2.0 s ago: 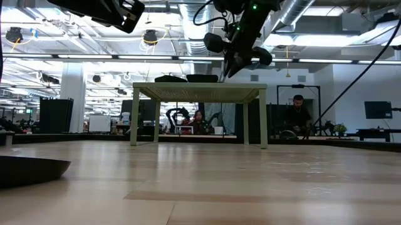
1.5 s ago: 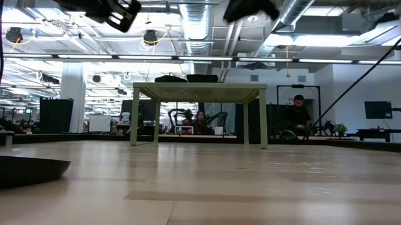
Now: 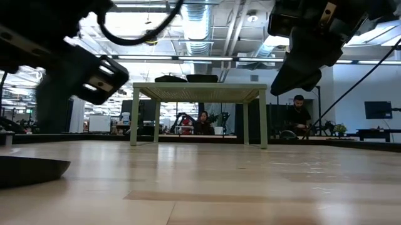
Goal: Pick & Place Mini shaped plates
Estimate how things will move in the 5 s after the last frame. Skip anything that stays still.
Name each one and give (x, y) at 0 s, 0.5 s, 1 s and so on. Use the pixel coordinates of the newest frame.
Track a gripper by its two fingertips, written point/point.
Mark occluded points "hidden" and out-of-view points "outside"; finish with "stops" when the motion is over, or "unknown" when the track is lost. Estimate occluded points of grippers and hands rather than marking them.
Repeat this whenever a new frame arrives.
black leaf-shaped mini plate: (25, 171) (25, 171) (35, 149) (142, 154) (146, 154) stops
robot's left gripper: (44, 123)/outside (8, 147)/outside outside (144, 135)/(130, 138) (171, 97)/(163, 95) (153, 129)/(145, 128) (162, 136)/(155, 135) (153, 113)/(135, 109) (200, 136)/(193, 135) (190, 137)/(186, 139) (155, 67)/(148, 63)
robot's right gripper: (272, 88)/(271, 92) (272, 87)/(271, 91) (282, 75)/(280, 79) (280, 69)/(278, 74) (279, 70)/(277, 75) (275, 70)/(274, 75) (270, 72)/(269, 75) (264, 74)/(264, 78) (264, 74)/(264, 78) (265, 74)/(264, 78) (211, 71)/(212, 75)

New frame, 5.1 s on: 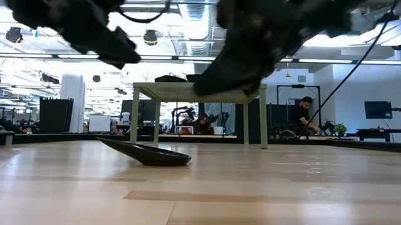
black leaf-shaped mini plate: (148, 154) (151, 153) (161, 151) (157, 153) (157, 153) (157, 153) (157, 153) (158, 152) (180, 130) (216, 94) (243, 67)
robot's left gripper: (141, 60)/(133, 55) (112, 67)/(103, 63) (115, 68)/(106, 63) (114, 68)/(106, 64) (115, 68)/(106, 63) (115, 66)/(107, 61) (115, 66)/(107, 61) (116, 65)/(107, 60) (115, 65)/(107, 60) (112, 60)/(102, 54) (113, 57)/(104, 52)
robot's right gripper: (196, 86)/(197, 89) (156, 137)/(159, 138) (165, 157)/(167, 157) (159, 149)/(164, 151) (195, 128)/(194, 128) (186, 137)/(183, 135) (187, 141)/(179, 135) (184, 168)/(179, 162) (135, 114)/(135, 115) (223, 21)/(223, 21) (233, 67)/(233, 67)

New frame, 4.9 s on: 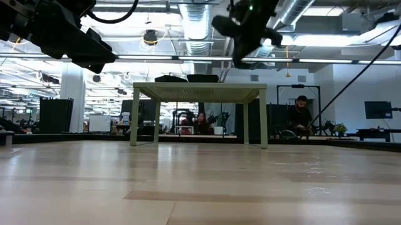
black leaf-shaped mini plate: (244, 65) (238, 73) (231, 80) stops
robot's left gripper: (113, 58)/(104, 52) (114, 57)/(104, 52) (114, 57)/(104, 52) (113, 58)/(104, 53) (114, 55)/(105, 49) outside outside (85, 5)/outside (98, 19)/(94, 14) (100, 27)/(97, 23) (101, 37)/(98, 33)
robot's right gripper: (233, 61)/(233, 61) (229, 73)/(229, 73) (226, 80)/(226, 80) (219, 86)/(221, 87) (219, 66)/(222, 66) outside (312, 17)/(310, 21) (336, 39)/(331, 42) (337, 20)/(334, 21) (301, 61)/(301, 61) (301, 61)/(300, 61)

